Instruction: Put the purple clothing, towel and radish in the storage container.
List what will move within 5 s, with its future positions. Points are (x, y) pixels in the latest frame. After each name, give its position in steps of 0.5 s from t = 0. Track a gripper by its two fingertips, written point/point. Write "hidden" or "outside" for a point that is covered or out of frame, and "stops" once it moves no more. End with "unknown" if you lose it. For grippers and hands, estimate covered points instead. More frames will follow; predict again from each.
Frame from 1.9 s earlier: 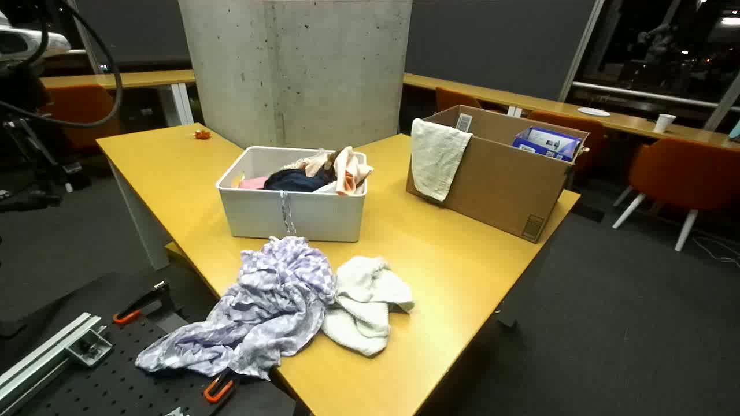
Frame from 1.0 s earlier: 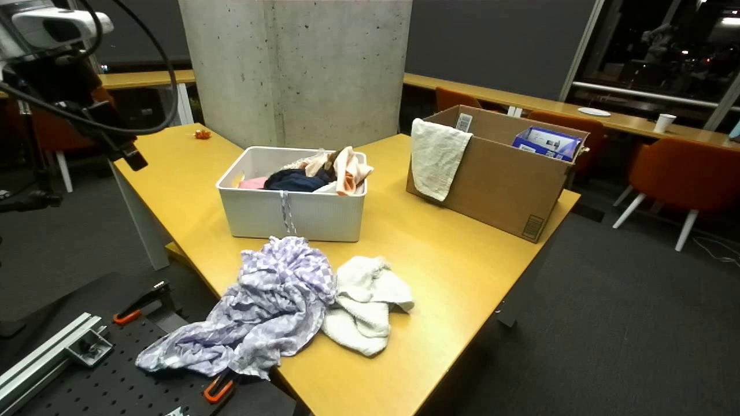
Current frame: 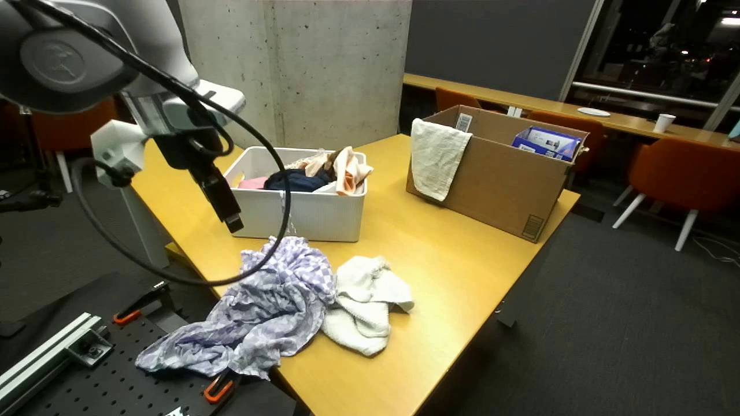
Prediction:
purple patterned clothing: (257, 314) (257, 314) (257, 314) (258, 313) (263, 307) (276, 280) (282, 214) (256, 165) (256, 132) (288, 95) (283, 101)
plush red radish with green leaves: hidden hidden hidden hidden hidden hidden hidden hidden (250, 246) (262, 255) (262, 255)
gripper: (236, 227)/(219, 203) (247, 278)/(229, 252) (259, 288)/(240, 262) (262, 280)/(251, 268) (268, 262)/(266, 261) (307, 210)/(306, 210) (283, 121)/(281, 121) (230, 48)/(229, 48) (271, 35)/(269, 35) outside outside

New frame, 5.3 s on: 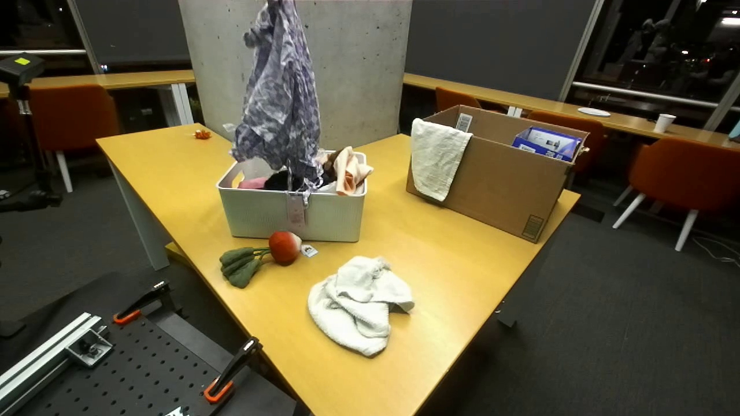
purple patterned clothing: (281, 104) (291, 139) (299, 169) stops
plush red radish with green leaves: (262, 255) (262, 255) (262, 255) (262, 255) (262, 255) (262, 255) (262, 255) (263, 255) (266, 257) (273, 263) (284, 273)
gripper: outside (293, 108)/(291, 108) (287, 144)/(278, 140) (285, 115)/(262, 105) (273, 182)/(251, 165) (270, 233)/(250, 213) (273, 258)/(252, 239) (288, 255)/(266, 238) (288, 250)/(276, 241) (295, 258)/(291, 255) (306, 267)/(302, 263)

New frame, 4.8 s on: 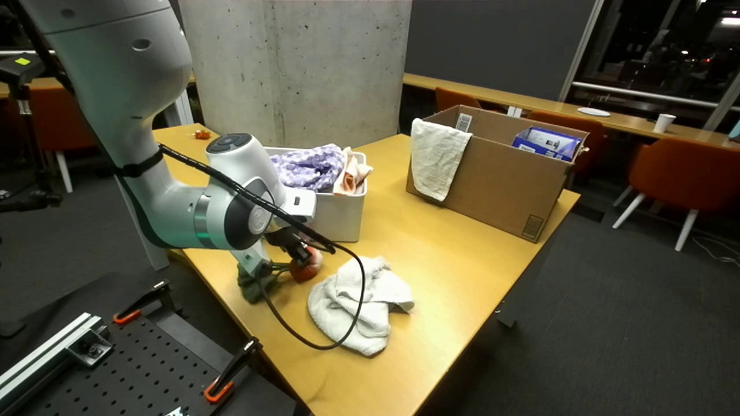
crumpled white towel: (360, 303) (360, 303) (360, 303) (360, 303) (360, 303) (360, 303) (361, 303) (361, 302) (345, 293) (323, 268) (310, 249)
gripper: (303, 264)/(300, 262) (314, 270)/(303, 259) (330, 273)/(309, 250) (345, 290)/(324, 263) (345, 291)/(326, 264) (347, 304)/(329, 277) (347, 305)/(339, 293) (345, 293)/(344, 291) (327, 266)/(326, 263) (314, 233)/(312, 231) (300, 216)/(298, 215)

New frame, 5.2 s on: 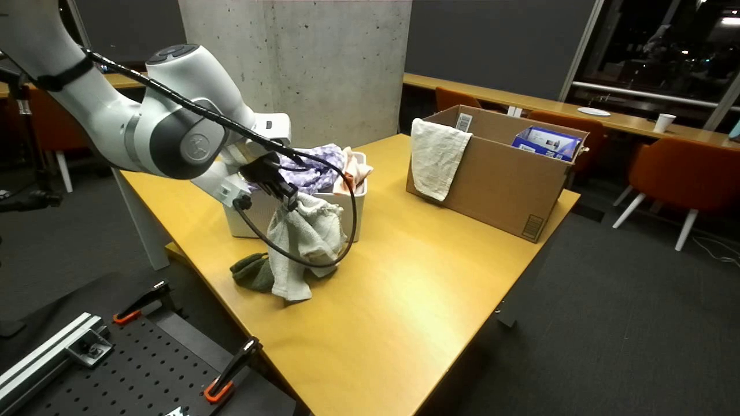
crumpled white towel: (304, 242) (291, 235) (275, 236) (260, 249) (257, 253) (258, 254) (259, 254) (259, 254) (259, 255) (261, 258) (262, 263)
plush red radish with green leaves: (274, 266) (268, 262) (259, 260) (250, 260) stops
gripper: (292, 207)/(290, 206) (277, 201)/(274, 200) (256, 202)/(254, 201) (225, 225)/(222, 224) (234, 225)/(226, 221) (254, 217)/(233, 205) (264, 235)/(241, 217) (257, 246)/(238, 226) (266, 246)/(248, 225) (277, 254)/(258, 235) (277, 265)/(258, 245)

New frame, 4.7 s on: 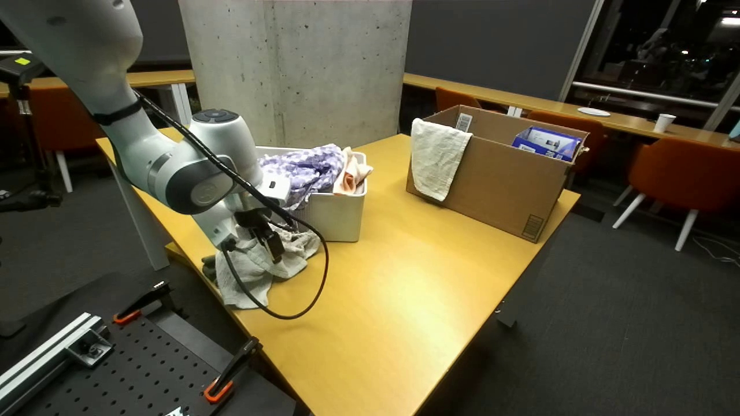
crumpled white towel: (261, 261) (264, 265) (265, 264) (262, 258) (259, 253) (260, 257) (260, 259) (260, 260) (263, 259) (264, 260) (277, 249)
gripper: (276, 259)/(257, 240) (282, 268)/(262, 248) (281, 265)/(269, 254) (270, 253)/(268, 251) (265, 235)/(265, 235) (262, 242)/(250, 234) (265, 250)/(242, 234) (271, 255)/(248, 239) (270, 256)/(255, 246) (270, 256)/(265, 252) (279, 248)/(278, 247)

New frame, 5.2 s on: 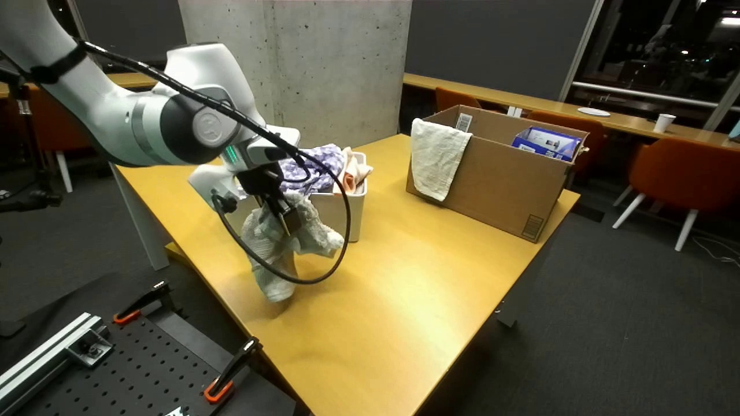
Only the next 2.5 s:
crumpled white towel: (287, 239) (288, 152) (291, 157) (295, 168) stops
gripper: (290, 232)/(289, 231) (294, 146)/(293, 146) (286, 125)/(285, 125) (298, 186)/(297, 186) (303, 179)/(294, 176) (300, 148)/(278, 144)

